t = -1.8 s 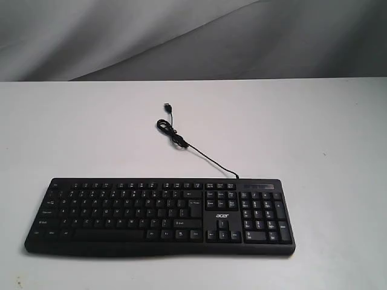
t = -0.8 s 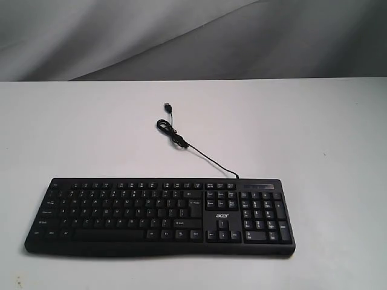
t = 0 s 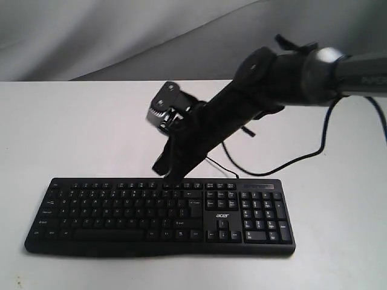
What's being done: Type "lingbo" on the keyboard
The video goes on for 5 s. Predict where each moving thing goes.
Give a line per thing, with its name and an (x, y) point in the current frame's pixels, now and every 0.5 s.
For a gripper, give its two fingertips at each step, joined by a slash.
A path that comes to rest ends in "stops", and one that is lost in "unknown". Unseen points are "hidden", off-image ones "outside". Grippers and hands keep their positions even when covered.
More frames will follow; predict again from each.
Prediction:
robot's right gripper: (159, 168)/(159, 168) (146, 192)/(146, 192) (146, 207)/(146, 207) (144, 211)/(144, 211) (143, 212)/(143, 212) (134, 194)/(134, 194) (134, 200)/(134, 200) (134, 201)/(134, 201) (115, 212)/(115, 212) (117, 220)/(117, 220) (117, 222)/(117, 222)

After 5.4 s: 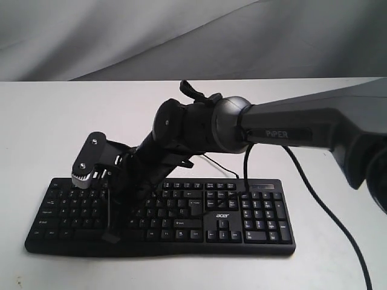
robot's right gripper: (104, 213)/(104, 213) (100, 208)/(100, 208) (100, 205)/(100, 205) (102, 208)/(102, 208) (96, 208)/(96, 208) (103, 217)/(103, 217) (104, 217)/(104, 217) (102, 221)/(102, 221) (103, 214)/(103, 214) (142, 190)/(142, 190) (138, 192)/(138, 192)

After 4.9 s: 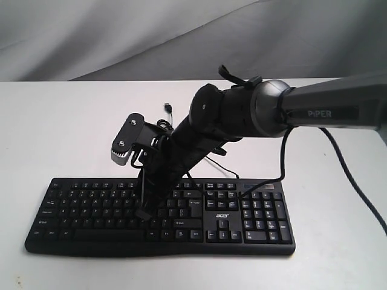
robot's right gripper: (138, 192)/(138, 192) (141, 193)/(141, 193) (142, 196)/(142, 196) (143, 199)/(143, 199) (141, 188)/(141, 188) (127, 0)/(127, 0) outside outside outside outside outside

